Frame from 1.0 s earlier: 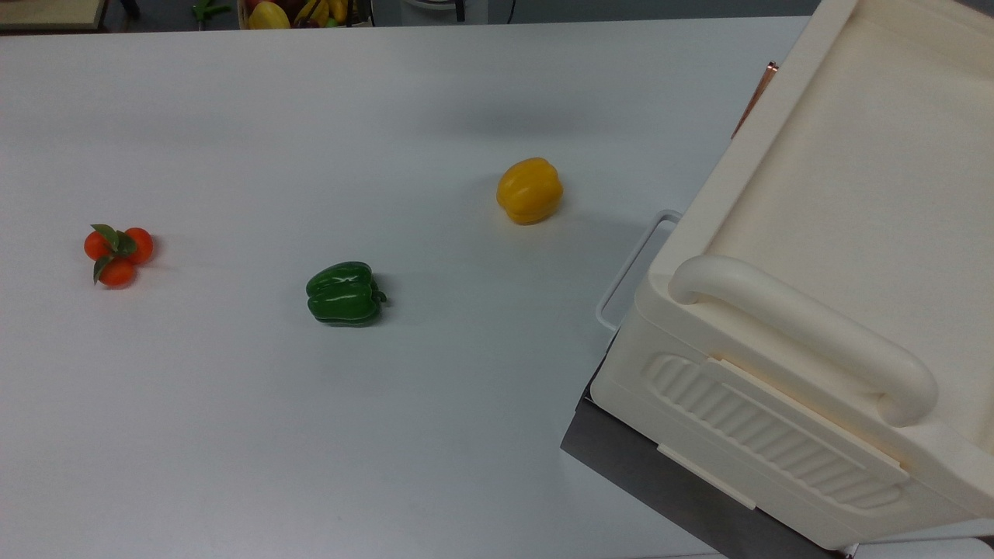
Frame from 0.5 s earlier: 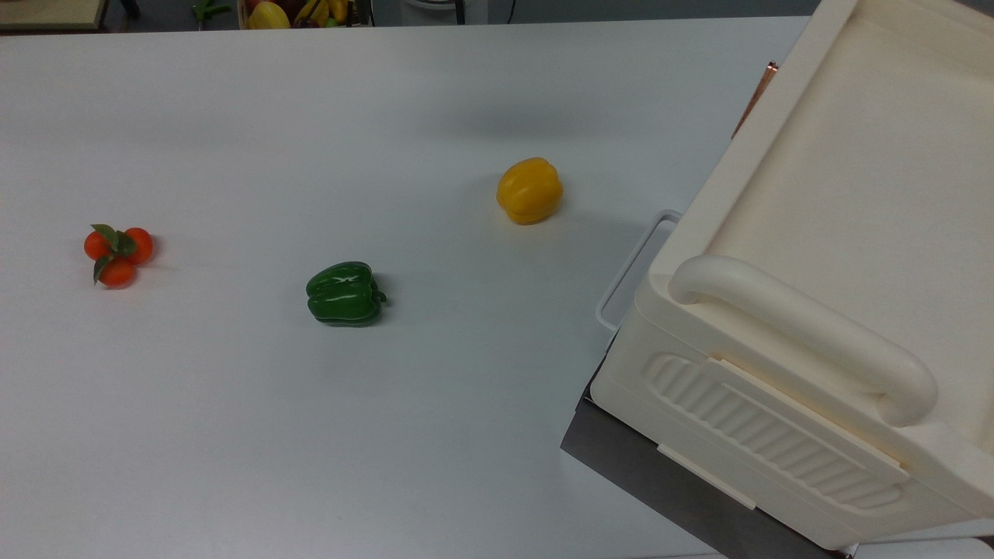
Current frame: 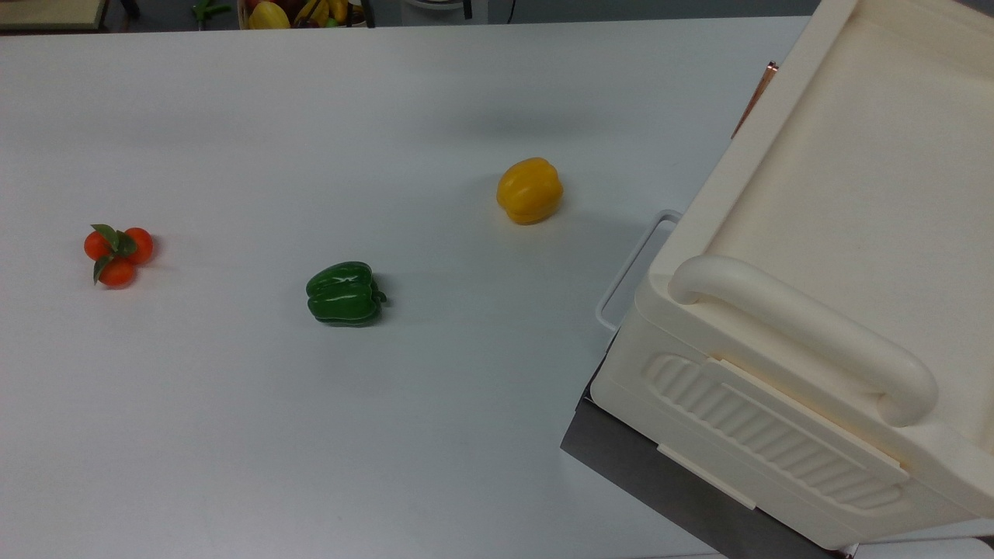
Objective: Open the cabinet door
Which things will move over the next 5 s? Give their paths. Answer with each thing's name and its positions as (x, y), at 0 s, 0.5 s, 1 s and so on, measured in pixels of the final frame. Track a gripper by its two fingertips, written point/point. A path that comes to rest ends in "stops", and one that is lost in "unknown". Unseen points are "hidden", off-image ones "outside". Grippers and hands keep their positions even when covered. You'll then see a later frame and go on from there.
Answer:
cream cabinet door with copper handle: (713, 186) (713, 186) (713, 186) (713, 186) (713, 186) (713, 186) (712, 186) (703, 185) (675, 181) (634, 180) (572, 191)
gripper: (380, 23)/(468, 14) (473, 17)/outside (639, 5)/outside (690, 28)/(707, 7) (732, 56)/(746, 35) (761, 91)/(774, 71) (766, 93)/(772, 84) (761, 91)/(767, 82) (700, 71)/(708, 62) (606, 60)/(615, 51) (469, 86)/(495, 69)

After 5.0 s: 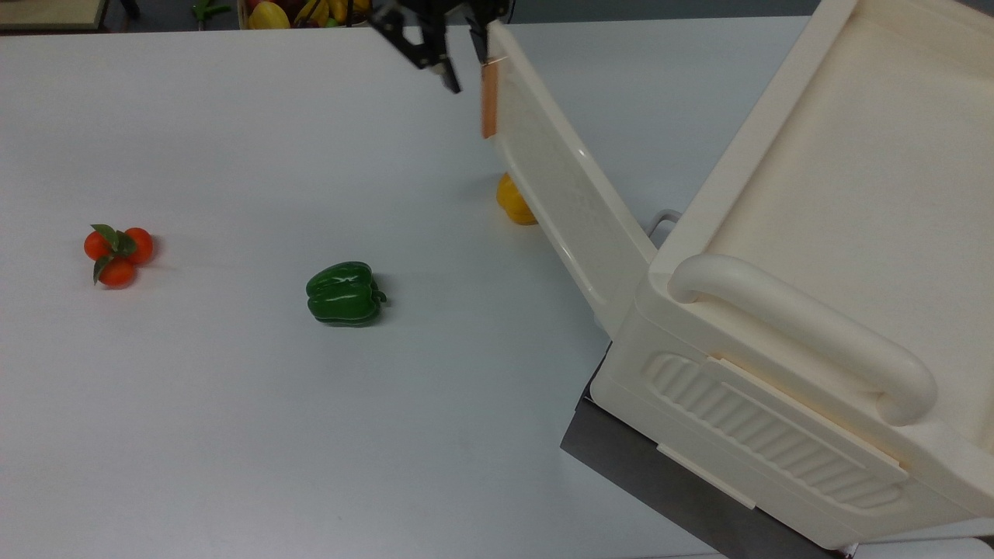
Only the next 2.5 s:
cream cabinet door with copper handle: (568, 191) (533, 209) (513, 221) (510, 223) (514, 220) (517, 219)
gripper: (461, 88)/(491, 68) (352, 124)/(439, 86) (285, 152)/(384, 125) (253, 142)/(354, 118) (274, 21)/outside outside

